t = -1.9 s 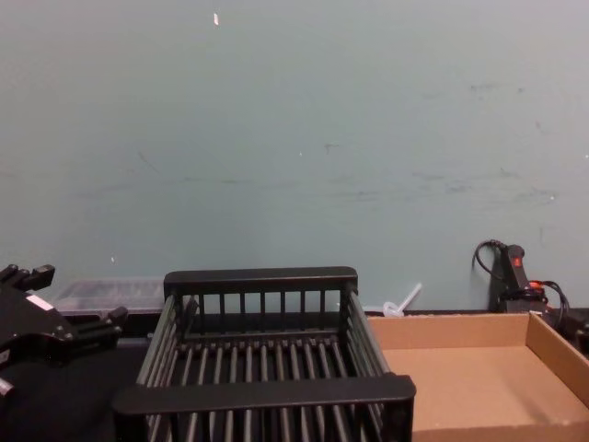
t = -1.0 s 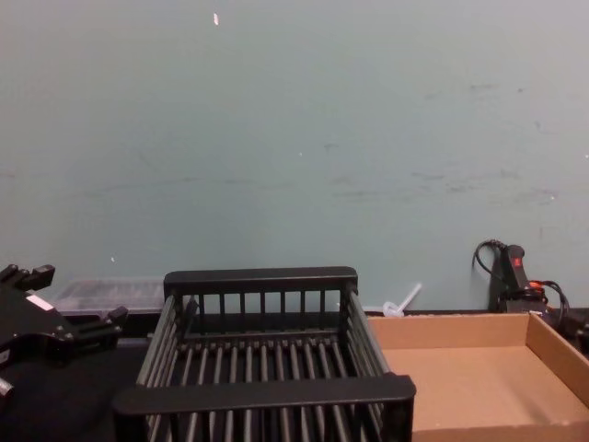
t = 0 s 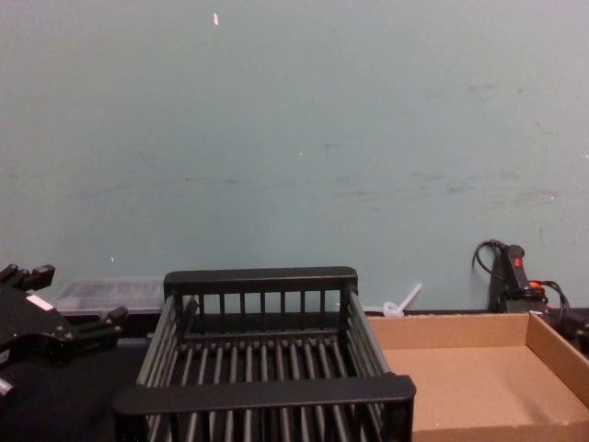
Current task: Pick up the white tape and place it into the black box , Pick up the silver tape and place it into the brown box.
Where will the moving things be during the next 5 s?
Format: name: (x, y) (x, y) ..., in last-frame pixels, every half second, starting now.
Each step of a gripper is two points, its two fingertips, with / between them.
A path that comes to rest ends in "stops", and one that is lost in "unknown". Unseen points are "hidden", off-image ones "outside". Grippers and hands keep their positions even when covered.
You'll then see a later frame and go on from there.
right gripper: (580, 337)/(566, 324) (580, 337)/(566, 324) (580, 337)/(566, 324) (574, 331)/(563, 316) (570, 354)/(579, 343) (568, 367)/(587, 359) outside outside outside outside outside

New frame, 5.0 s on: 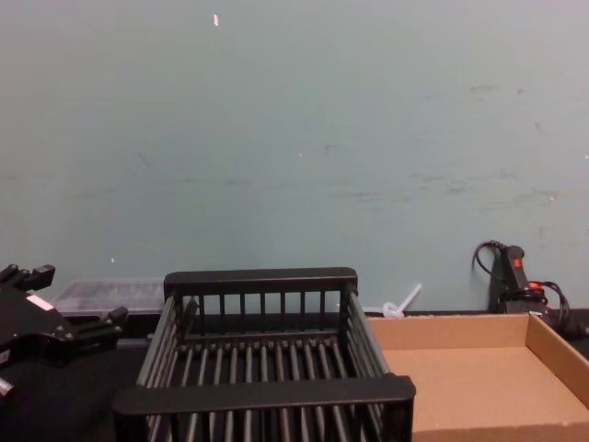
silver tape roll: hidden hidden hidden hidden (587, 350) (564, 319) (528, 317) (507, 333) (502, 365) (499, 383) (499, 386)
right gripper: outside outside outside outside outside (571, 290)/(585, 284) (536, 297)/(549, 292) (514, 315)/(525, 308) (508, 320)/(524, 311) (495, 322)/(532, 309) (486, 323)/(539, 307)

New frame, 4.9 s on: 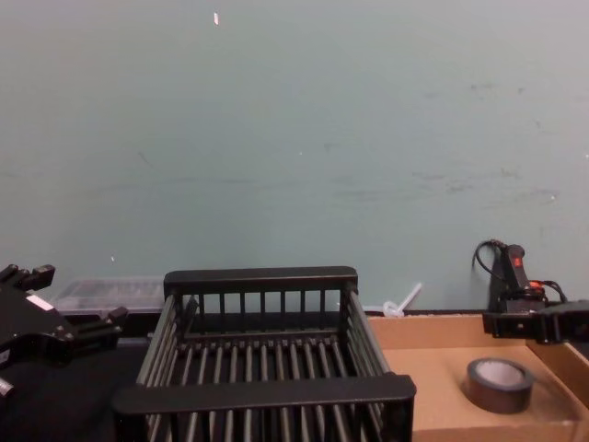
right gripper: (486, 323)/(539, 307) (486, 323)/(539, 307) (501, 330)/(558, 307) (541, 370)/(579, 344) outside outside outside outside outside outside outside

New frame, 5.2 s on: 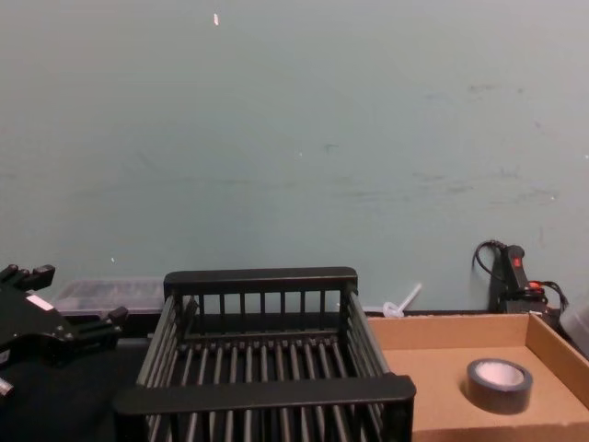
white tape roll: hidden hidden (410, 440) (398, 401) (368, 344) (332, 320) (306, 314) (294, 320) (299, 379) (300, 391) (300, 391)
right gripper: outside outside (433, 421)/(441, 401) (414, 363)/(423, 346) (380, 306)/(389, 292) (350, 292)/(360, 282) (325, 289)/(335, 281) (312, 296)/(322, 288) (306, 296)/(329, 284) (294, 302)/(336, 277) (292, 302)/(344, 272)

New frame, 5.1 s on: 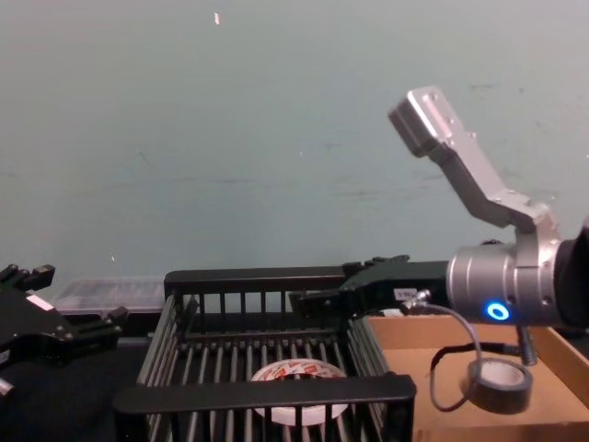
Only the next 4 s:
right gripper: (292, 302)/(345, 271) (341, 279)/(397, 249) (413, 299)/(473, 270) (449, 324)/(514, 292) (470, 344)/(539, 310) stops

